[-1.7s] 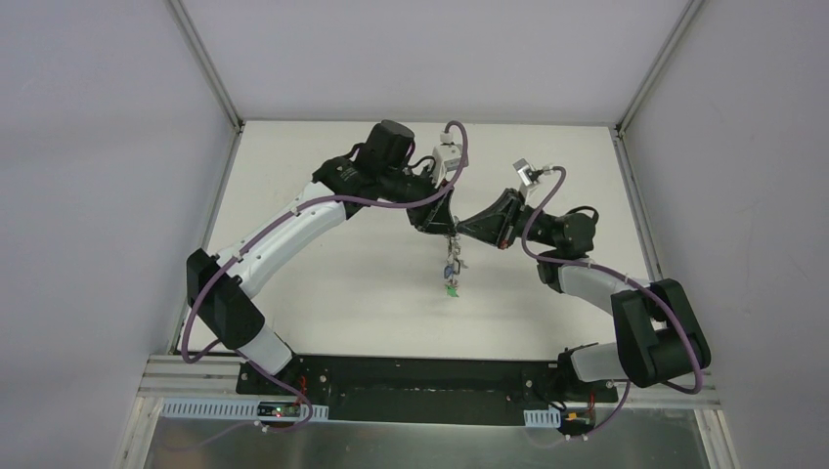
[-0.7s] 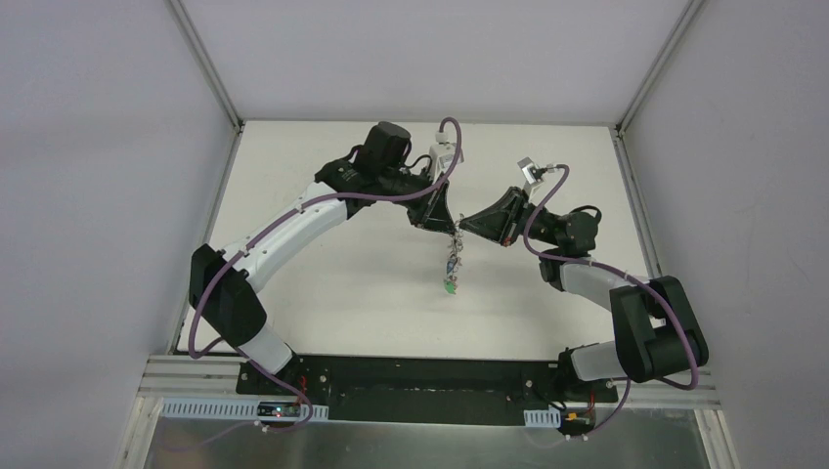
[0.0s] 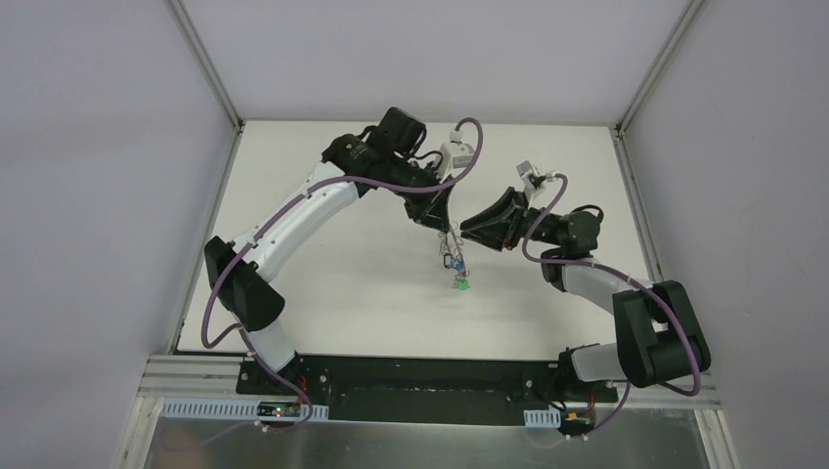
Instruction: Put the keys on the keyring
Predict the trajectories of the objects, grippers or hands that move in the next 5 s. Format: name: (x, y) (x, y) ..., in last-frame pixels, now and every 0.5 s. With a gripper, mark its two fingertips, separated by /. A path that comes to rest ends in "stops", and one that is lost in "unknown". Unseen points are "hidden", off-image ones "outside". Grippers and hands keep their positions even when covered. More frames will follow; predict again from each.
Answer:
metal keyring with tagged keys: (453, 250) (446, 262) (439, 271) (441, 272) (443, 268) (444, 263) (445, 262) (448, 262) (453, 255) (451, 248) (453, 246)
robot's left gripper: (451, 229)/(451, 230) (439, 251)/(439, 252) (442, 255)/(443, 256) (443, 258)/(444, 259) (442, 248)/(444, 253) (440, 237)/(442, 245) (444, 242)/(444, 246) (445, 242)/(445, 244) (447, 233)/(447, 234) (450, 227)/(450, 228) (453, 227)/(453, 228)
robot's right gripper: (461, 230)/(461, 224) (452, 249)/(450, 240) (447, 255)/(446, 248) (445, 252)/(445, 252) (448, 245)/(448, 245) (450, 238)/(450, 238) (450, 236)/(450, 236) (451, 234)/(451, 234) (454, 221)/(454, 221) (455, 213)/(455, 213) (457, 211)/(457, 211)

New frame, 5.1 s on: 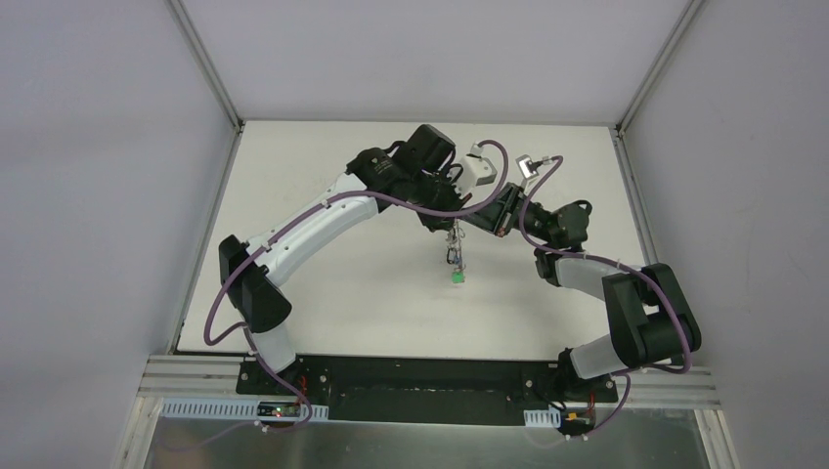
metal keyring with tagged keys: (455, 245) (457, 245) (455, 251) (457, 253) (456, 253) (434, 253) (440, 271) (440, 270) (437, 267) (445, 262) (449, 257)
robot's left gripper: (453, 227)/(453, 229) (443, 225)/(447, 233) (457, 226)/(461, 232) (459, 227)/(461, 228) (460, 227)/(460, 228) (439, 238)/(440, 239) (437, 249)/(438, 250) (439, 253)/(440, 254) (439, 255)/(440, 256) (440, 245)/(442, 247) (440, 233)/(443, 238)
robot's right gripper: (457, 211)/(457, 211) (459, 214)/(459, 214) (458, 218)/(458, 218) (459, 218)/(459, 218) (459, 218)/(459, 218) (459, 229)/(458, 223) (446, 245)/(444, 238) (443, 247)/(442, 243) (441, 245)/(441, 245) (449, 235)/(449, 235) (456, 223)/(456, 223)

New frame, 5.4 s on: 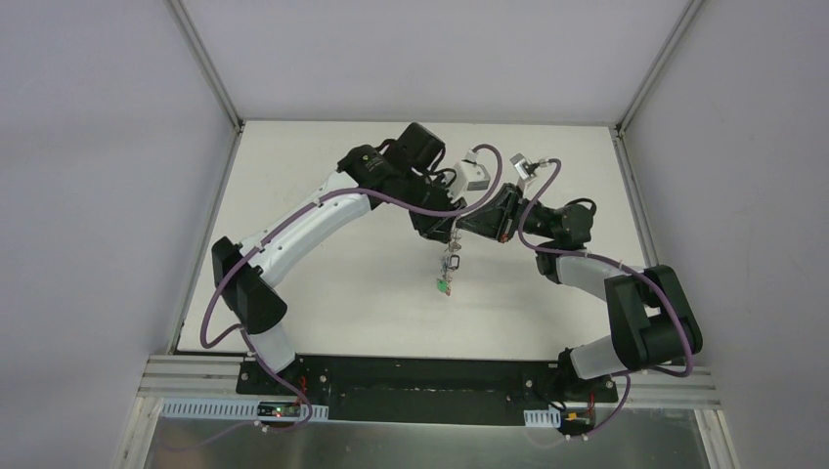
robot's left gripper: (447, 233)/(450, 240) (449, 237)/(449, 238) (451, 238)/(451, 240) (453, 236)/(454, 237) (449, 233)/(450, 235) (449, 231)/(450, 232) (451, 233)/(454, 238) (444, 220)/(451, 232) (463, 228)/(466, 234) (466, 230)/(468, 234) (467, 234)/(467, 236)

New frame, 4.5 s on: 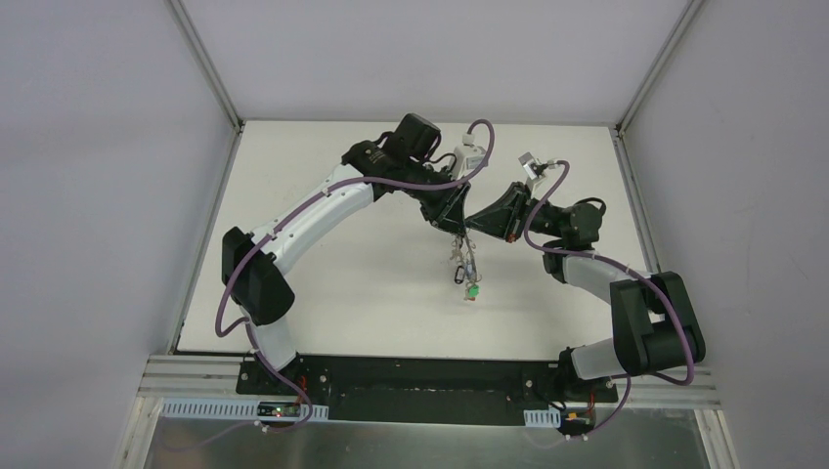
metal keyring with tagged keys: (466, 259) (460, 255) (464, 257) (463, 260) (444, 254) (449, 268) (448, 271) (446, 271) (449, 268) (453, 256) (457, 246)
robot's left gripper: (466, 231)/(468, 234) (466, 234)/(467, 235) (464, 233)/(465, 234) (462, 234)/(462, 235) (451, 235)/(451, 236) (451, 245)/(451, 246) (449, 249)/(450, 250) (448, 251)/(449, 252) (447, 242)/(449, 246) (450, 220)/(454, 228) (460, 217)/(462, 221)
robot's right gripper: (464, 220)/(464, 220) (465, 220)/(465, 220) (465, 220)/(465, 220) (465, 221)/(465, 221) (467, 223)/(467, 222) (460, 236)/(458, 230) (453, 241)/(452, 236) (450, 241)/(449, 240) (455, 231)/(455, 231) (460, 215)/(460, 215) (462, 212)/(462, 212)

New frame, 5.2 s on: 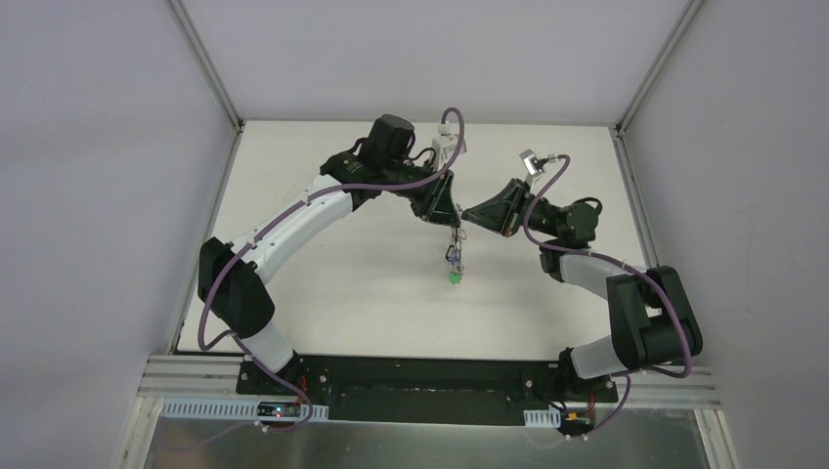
metal keyring with tagged keys: (456, 245) (457, 245) (452, 246) (443, 267) (441, 269) (439, 268) (438, 269) (439, 272) (441, 269) (451, 257) (453, 249)
robot's left gripper: (460, 220)/(462, 223) (462, 222)/(463, 223) (454, 221)/(455, 222) (441, 248)/(441, 249) (442, 254)/(442, 255) (440, 256)/(441, 257) (439, 256)/(439, 257) (439, 255)/(440, 255) (439, 253)/(440, 254) (445, 232)/(450, 240) (446, 225)/(450, 234)
robot's right gripper: (463, 212)/(463, 212) (464, 211)/(464, 211) (464, 220)/(464, 218) (455, 238)/(454, 231) (447, 249)/(445, 242) (444, 248)/(444, 245) (443, 248)/(441, 244) (441, 245)/(440, 243) (441, 243)/(441, 243) (455, 222)/(455, 222) (459, 215)/(459, 215)

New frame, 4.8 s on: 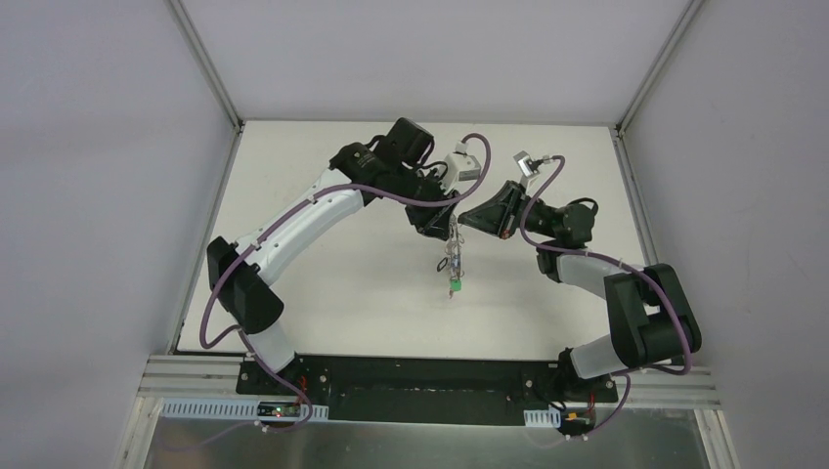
metal keyring with tagged keys: (453, 251) (452, 245) (452, 246) (452, 247) (455, 247) (454, 246) (453, 246) (451, 248) (440, 255) (434, 258) (432, 269)
robot's left gripper: (446, 228)/(450, 237) (448, 221)/(451, 230) (451, 227)/(451, 228) (451, 230)/(452, 232) (452, 232)/(453, 233) (452, 230)/(453, 232) (452, 229)/(452, 230) (448, 225)/(449, 226) (437, 229)/(437, 230) (422, 232)/(422, 233) (393, 254)/(393, 255)

